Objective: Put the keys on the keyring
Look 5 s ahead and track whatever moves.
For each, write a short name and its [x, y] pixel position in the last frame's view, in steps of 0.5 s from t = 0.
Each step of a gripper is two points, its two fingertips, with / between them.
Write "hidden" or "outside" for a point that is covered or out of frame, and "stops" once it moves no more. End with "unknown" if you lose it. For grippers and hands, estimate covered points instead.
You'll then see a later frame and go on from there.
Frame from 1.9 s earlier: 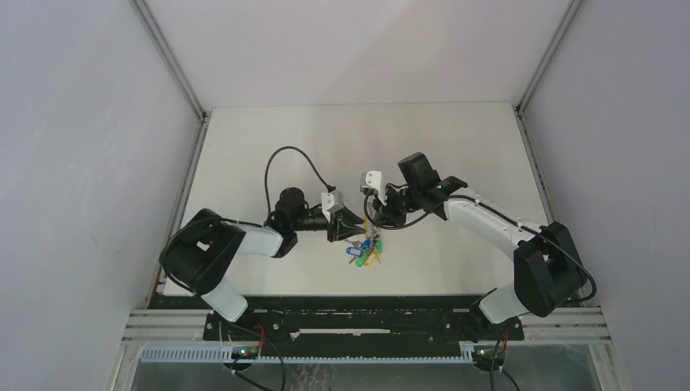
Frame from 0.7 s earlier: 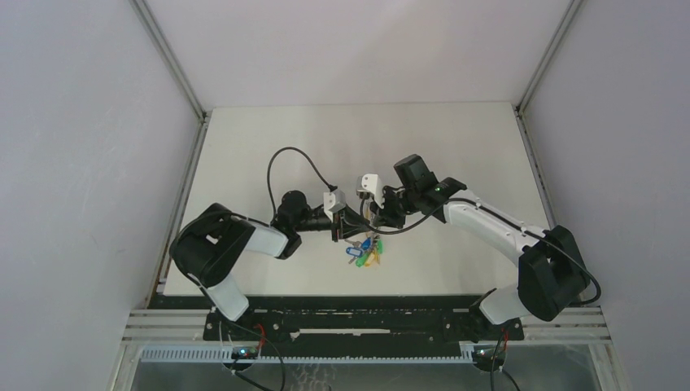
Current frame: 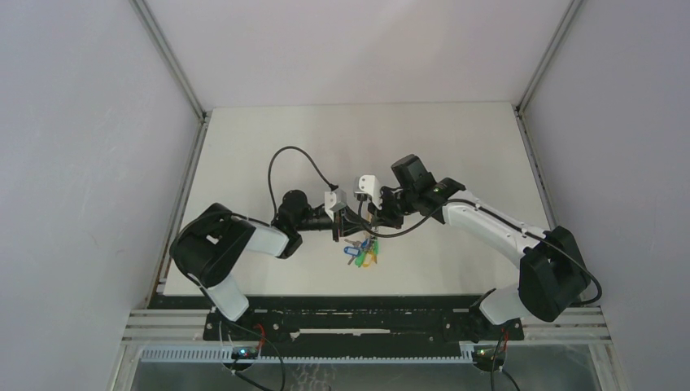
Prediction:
large keyring with colorful tagged keys: [365, 240] [371, 230] [372, 227] stops
robot's right gripper: [371, 224]/[371, 224] [380, 211]/[381, 206] [382, 219]/[383, 213] [379, 220]/[380, 215] [378, 217]/[378, 216] [375, 221]/[375, 220] [377, 219]/[378, 214] [374, 220]/[375, 217] [373, 222]/[373, 219] [378, 218]/[379, 211] [380, 229]/[381, 221]

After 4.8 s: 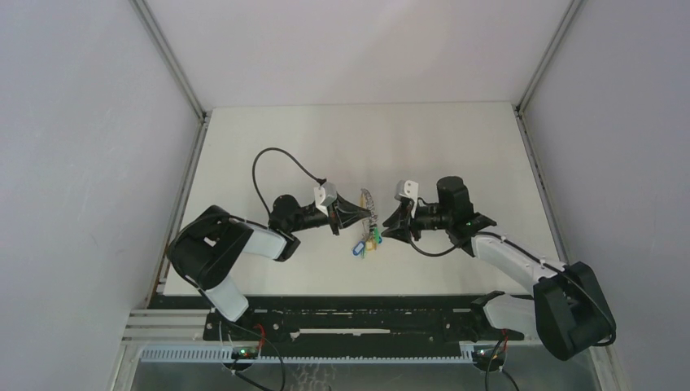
robot's right gripper: [381, 232]/[383, 224] [375, 224]/[377, 216] [375, 225]/[375, 222] [374, 227]/[375, 222] [374, 221]/[376, 213] [372, 228]/[373, 223] [378, 223]/[378, 219] [372, 210]/[373, 207] [370, 212]/[370, 210] stops

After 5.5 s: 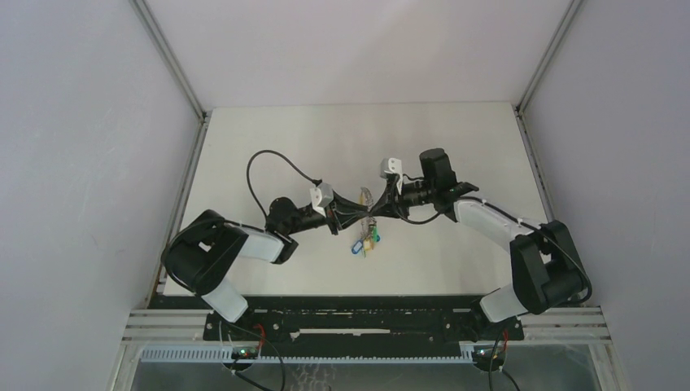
robot's right gripper: [370, 212]/[370, 211] [378, 202]/[378, 202] [382, 213]/[382, 212] [378, 215]/[378, 215] [378, 215]/[378, 215] [377, 216]/[377, 216] [383, 218]/[383, 211] [385, 218]/[385, 213] [379, 215]/[379, 210] stops

